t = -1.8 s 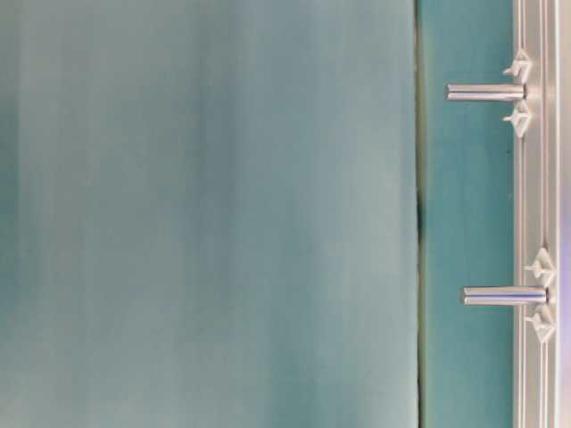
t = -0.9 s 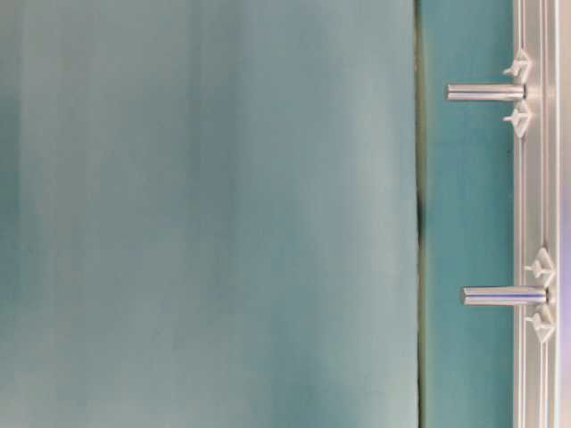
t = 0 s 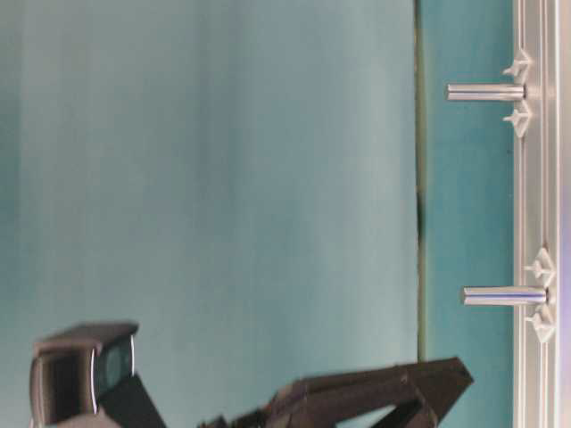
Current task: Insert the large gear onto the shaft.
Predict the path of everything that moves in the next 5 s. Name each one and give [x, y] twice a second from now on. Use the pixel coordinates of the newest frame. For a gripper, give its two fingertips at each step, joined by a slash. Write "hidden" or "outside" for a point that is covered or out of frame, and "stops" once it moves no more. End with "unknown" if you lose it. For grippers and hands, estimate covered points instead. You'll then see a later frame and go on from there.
robot's left gripper: [422, 348]/[427, 356] [492, 313]/[562, 360] [563, 281]/outside outside outside outside outside outside outside outside outside

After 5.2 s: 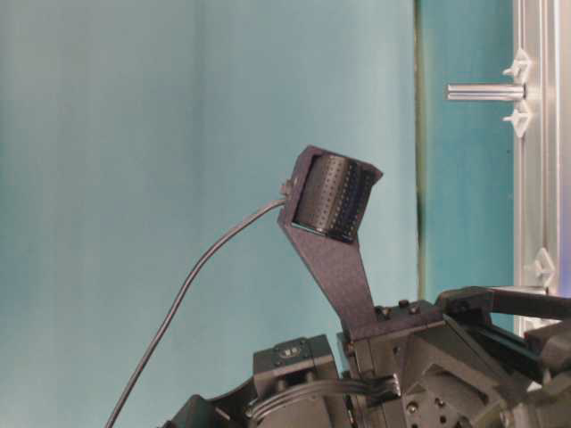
large blue gear: hidden hidden hidden hidden [517, 244] [435, 175] [425, 117] [445, 80] [437, 86] stops
robot's left gripper: outside outside outside outside [441, 207]/[497, 242] [303, 136]/[339, 164] [365, 78]/[408, 95] [373, 54]/[418, 65] [371, 74]/[411, 84] [368, 74]/[407, 83] [372, 70]/[411, 77]

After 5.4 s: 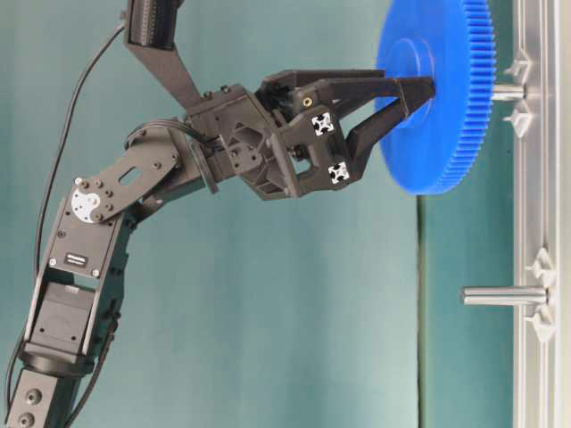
large blue gear: [434, 81] [434, 83] [434, 85] [435, 85] [437, 81] [447, 77] [454, 83] [452, 86] [450, 88] stops
robot's left gripper: [376, 69]/[416, 77] [376, 76]/[415, 84] [379, 82]/[416, 89] [383, 84]/[420, 84] [386, 84]/[425, 77] [402, 81]/[445, 74] [405, 102]/[446, 93] [401, 115]/[440, 108] [396, 100]/[436, 91] [391, 89]/[431, 77] [385, 84]/[423, 71]

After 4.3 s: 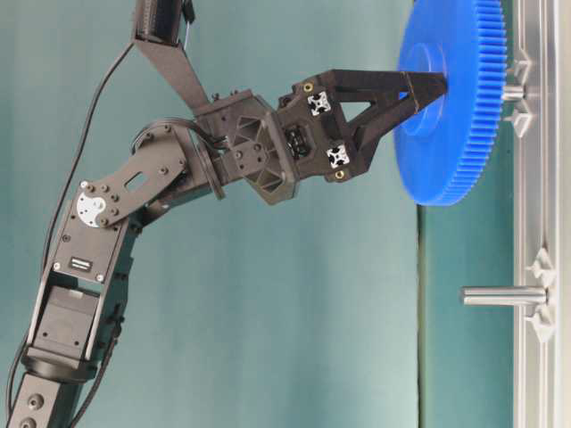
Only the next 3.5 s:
large blue gear: [450, 89] [448, 90] [446, 91] [463, 92] [507, 92] stops
robot's left gripper: [393, 92]/[433, 81] [388, 87]/[427, 74] [381, 80]/[419, 64] [386, 86]/[425, 73] [391, 98]/[429, 85] [359, 108]/[390, 94] [328, 150]/[352, 144] [276, 201]/[290, 200]

